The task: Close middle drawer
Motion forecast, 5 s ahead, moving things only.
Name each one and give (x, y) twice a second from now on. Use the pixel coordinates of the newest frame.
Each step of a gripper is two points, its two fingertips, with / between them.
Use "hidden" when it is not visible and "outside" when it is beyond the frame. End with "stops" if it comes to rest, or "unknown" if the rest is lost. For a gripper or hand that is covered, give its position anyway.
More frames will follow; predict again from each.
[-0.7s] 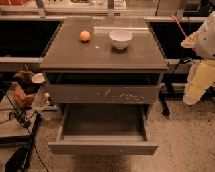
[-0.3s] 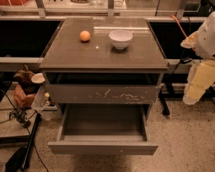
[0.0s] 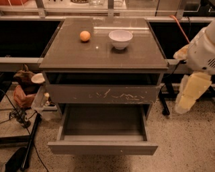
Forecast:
robot gripper: (174, 56)/(180, 112) (150, 84)/(158, 133) (138, 99)/(146, 144) (131, 109)/(138, 153) (125, 120)/(130, 165) (116, 132)/(119, 171) (112, 137)/(114, 171) (110, 142)/(112, 171) (109, 150)/(111, 171) (108, 154)/(111, 171) (109, 152)/(112, 171)

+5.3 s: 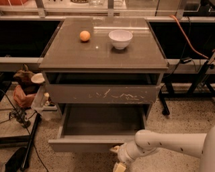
grey wooden drawer: (103, 126) (104, 120) (104, 118) (104, 115) (104, 108) (104, 107) (104, 105) stops
robot gripper: (110, 149)/(113, 171) (112, 143)/(113, 171) (114, 140)/(114, 171) (116, 132)/(116, 164) (118, 121)/(117, 154) (118, 120)/(117, 151) (120, 117)/(119, 147) (121, 117)/(120, 146) (122, 119)/(120, 151) (127, 120)/(124, 152) (133, 121)/(128, 153)

